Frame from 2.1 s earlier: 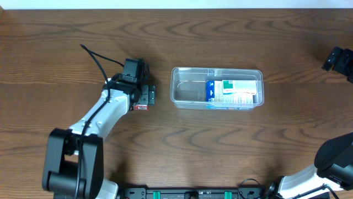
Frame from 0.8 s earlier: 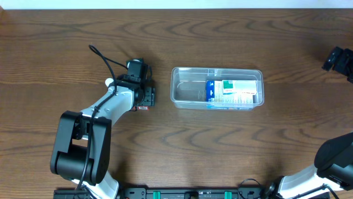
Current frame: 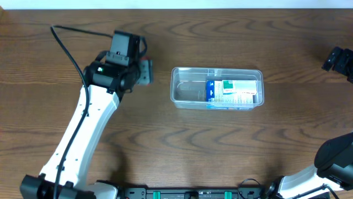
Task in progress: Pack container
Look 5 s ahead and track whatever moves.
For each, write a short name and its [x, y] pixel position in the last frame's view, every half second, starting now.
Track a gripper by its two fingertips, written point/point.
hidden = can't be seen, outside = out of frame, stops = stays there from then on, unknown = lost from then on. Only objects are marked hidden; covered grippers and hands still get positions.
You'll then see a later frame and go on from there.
red Panadol packet: [136, 72] [180, 69] [199, 87] hidden [200, 90] [200, 91] [200, 91] [200, 91] [197, 91] stops
robot's left gripper: [131, 69]/[150, 68] [181, 66]/[199, 68] [193, 78]/[209, 79] [196, 81]/[211, 82] [192, 84]/[206, 85] [192, 85]/[206, 87] [191, 86]/[206, 87] [189, 86]/[208, 87] [188, 83]/[200, 84] [189, 81]/[189, 81] [186, 83]/[186, 83]

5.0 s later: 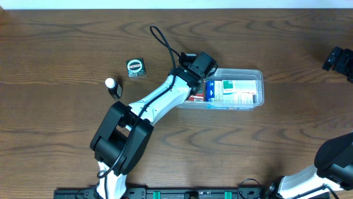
robot's left gripper: [186, 83]/[186, 83] [184, 86]/[184, 86] [186, 87]/[187, 87] [190, 88]/[190, 88] [190, 87]/[190, 87] [191, 85]/[192, 85] [203, 76]/[204, 76] [203, 81]/[204, 81] [201, 87]/[201, 87] stops

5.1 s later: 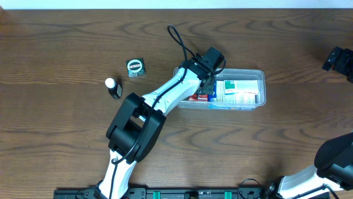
robot's left gripper: [201, 88]/[201, 88] [201, 88]/[201, 88] [189, 65]/[203, 66] [113, 52]/[138, 47] [96, 69]/[123, 63] [102, 77]/[125, 72] [104, 86]/[124, 81] [107, 84]/[122, 81] [106, 84]/[120, 81] [106, 84]/[119, 81] [108, 84]/[116, 83]

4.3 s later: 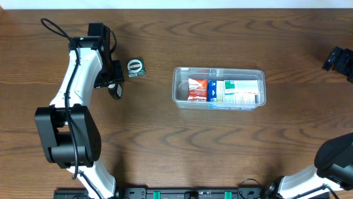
dark bottle with white cap: [114, 88] [114, 88] [114, 88] [116, 87] [134, 74] [150, 72] [163, 75] [177, 77] [180, 80] [180, 83] [180, 85]
robot's left gripper: [106, 84]/[119, 81] [107, 84]/[118, 82] [109, 84]/[115, 83] [110, 83]/[116, 82] [127, 68]/[134, 67] [164, 56]/[171, 56] [179, 62]/[186, 62] [178, 69]/[185, 69] [178, 73]/[184, 72] [178, 76]/[184, 75] [177, 80]/[183, 79]

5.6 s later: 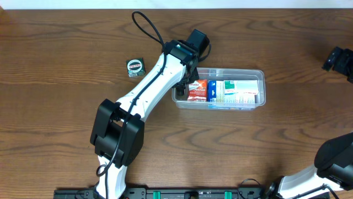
robot's left gripper: [176, 80]/[184, 79] [175, 80]/[184, 78] [175, 79]/[186, 76] [173, 74]/[188, 72] [138, 55]/[159, 51] [109, 48]/[135, 39] [118, 56]/[142, 53] [126, 66]/[148, 65] [124, 70]/[145, 65] [127, 70]/[141, 66] [121, 57]/[136, 52]

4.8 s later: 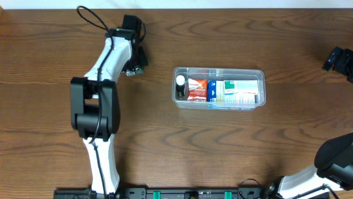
robot's left gripper: [125, 66]/[140, 62] [126, 50]/[143, 45] [180, 57]/[199, 58] [208, 75]/[226, 78] [210, 80]/[227, 80] [207, 83]/[224, 83] [207, 83]/[223, 82] [205, 88]/[220, 87] [205, 89]/[221, 88] [207, 88]/[223, 87] [206, 89]/[225, 88]

